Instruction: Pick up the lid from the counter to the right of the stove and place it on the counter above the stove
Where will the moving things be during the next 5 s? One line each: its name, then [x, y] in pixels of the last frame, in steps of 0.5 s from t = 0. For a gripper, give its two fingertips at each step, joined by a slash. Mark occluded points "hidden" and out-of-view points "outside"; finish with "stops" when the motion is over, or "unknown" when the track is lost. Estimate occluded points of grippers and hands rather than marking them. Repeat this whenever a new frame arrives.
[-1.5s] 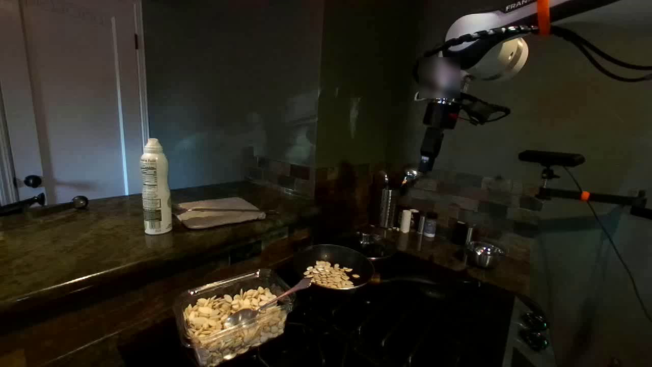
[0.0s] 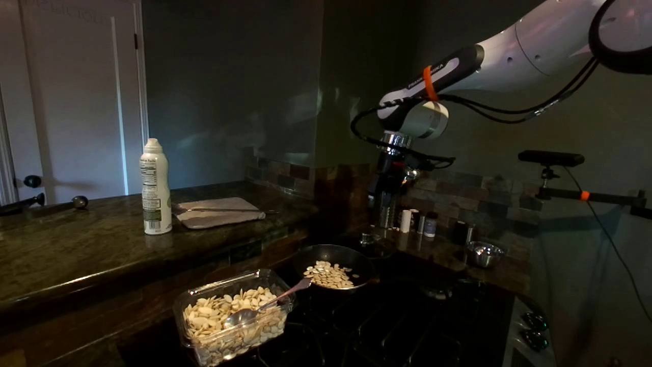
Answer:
glass lid with metal knob: [367, 246] [367, 246] [367, 246] [367, 246] [367, 246] [370, 244] [374, 243] [390, 243] [373, 228] [345, 210] [315, 191]
gripper: [386, 208]/[373, 210] [377, 212]/[362, 215] [376, 222]/[360, 228] [373, 226]/[357, 233] [374, 230]/[358, 236] [374, 236]/[364, 240] [377, 233]/[369, 237] [396, 232]/[390, 236] [380, 217]/[377, 223] [341, 199]/[339, 207] [328, 186]/[325, 193]

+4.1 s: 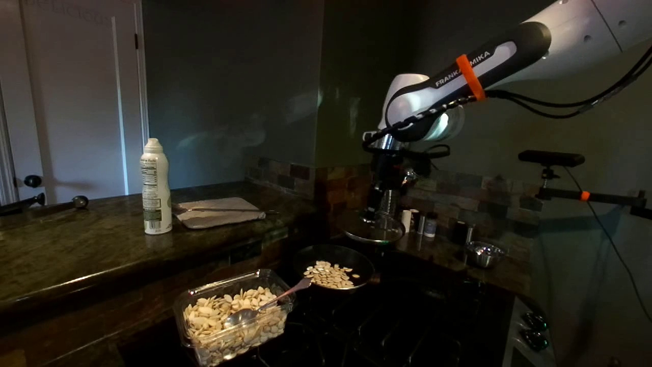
glass lid with metal knob: [371, 226] [341, 207] [311, 188] [283, 170] [277, 174] [271, 177] [264, 182] [261, 188] [261, 196] stops
gripper: [374, 213]/[371, 219] [341, 199]/[339, 207] [323, 180]/[320, 187] [290, 158]/[284, 165] [286, 164]/[277, 171] [281, 167]/[270, 171] [271, 170]/[260, 175] [269, 179]/[258, 184] [271, 181]/[257, 187] [274, 167]/[252, 177] [277, 142]/[256, 151]

